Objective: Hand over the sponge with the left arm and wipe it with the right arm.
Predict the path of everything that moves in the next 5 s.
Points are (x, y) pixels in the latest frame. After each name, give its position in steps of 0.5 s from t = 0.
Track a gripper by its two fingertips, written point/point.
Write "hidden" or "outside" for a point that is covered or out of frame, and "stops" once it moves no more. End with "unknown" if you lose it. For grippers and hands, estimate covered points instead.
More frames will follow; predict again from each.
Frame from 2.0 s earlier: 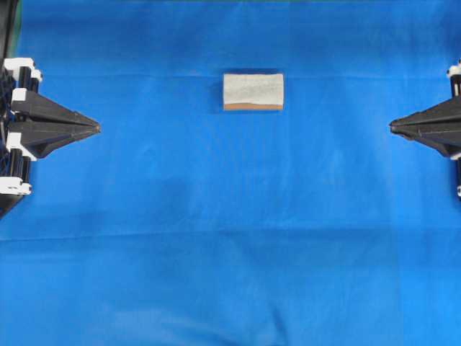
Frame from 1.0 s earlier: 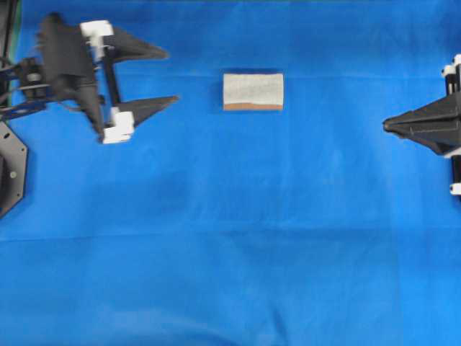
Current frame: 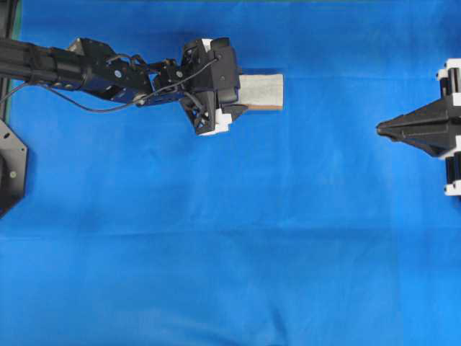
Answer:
grey and orange sponge: (253, 92) (252, 92) (249, 94) (251, 149) (249, 154) (249, 154) (249, 155) (249, 155) (247, 156) (245, 157) (243, 159)
robot's left gripper: (242, 68)/(248, 113) (241, 81)/(243, 103) (239, 87)/(241, 100) (239, 141)/(240, 157) (237, 146)/(237, 162) (237, 147)/(237, 162) (237, 145)/(237, 161) (237, 148)/(236, 162) (238, 148)/(237, 161) (215, 125)/(213, 178) (174, 122)/(170, 177)
robot's right gripper: (384, 138)/(383, 122) (382, 140)/(381, 123) (375, 134)/(374, 117) (362, 122)/(363, 106) (346, 122)/(347, 107) (278, 166)/(278, 114) (247, 179)/(248, 125) (245, 179)/(246, 131) (245, 167)/(246, 141) stops

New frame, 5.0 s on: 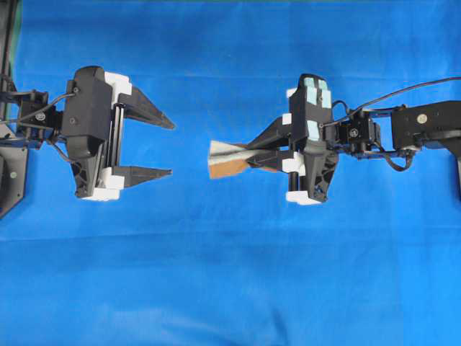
grey and orange sponge: (243, 159) (244, 168) (246, 177) (261, 127) (259, 129) (253, 190) (258, 151) (260, 123) (256, 183) (256, 189) (257, 169)
robot's right gripper: (248, 168)/(249, 142) (250, 182)/(251, 160) (254, 186)/(255, 165) (266, 127)/(271, 107) (263, 138)/(267, 117) (263, 217)/(262, 195) (261, 169)/(263, 148) (266, 120)/(270, 100) (263, 200)/(262, 178) (264, 223)/(261, 201) (262, 165)/(264, 144)

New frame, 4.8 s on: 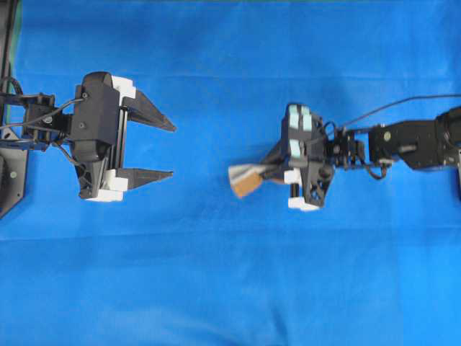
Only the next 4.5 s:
grey and orange sponge: (257, 177) (256, 157) (257, 159) (256, 161) stops
robot's left gripper: (176, 125)/(171, 179) (176, 125)/(171, 179) (176, 125)/(171, 179) (176, 125)/(171, 179) (175, 125)/(171, 179) (175, 125)/(171, 179) (157, 116)/(153, 173) (93, 108)/(87, 167) (60, 119)/(54, 174) (59, 120)/(53, 175)
robot's right gripper: (264, 178)/(265, 156) (261, 160)/(263, 139) (260, 170)/(262, 141) (260, 183)/(262, 139) (264, 174)/(266, 124) (272, 169)/(274, 116) (304, 163)/(305, 107) (392, 158)/(392, 98) (412, 168)/(410, 113) (411, 169)/(409, 114)

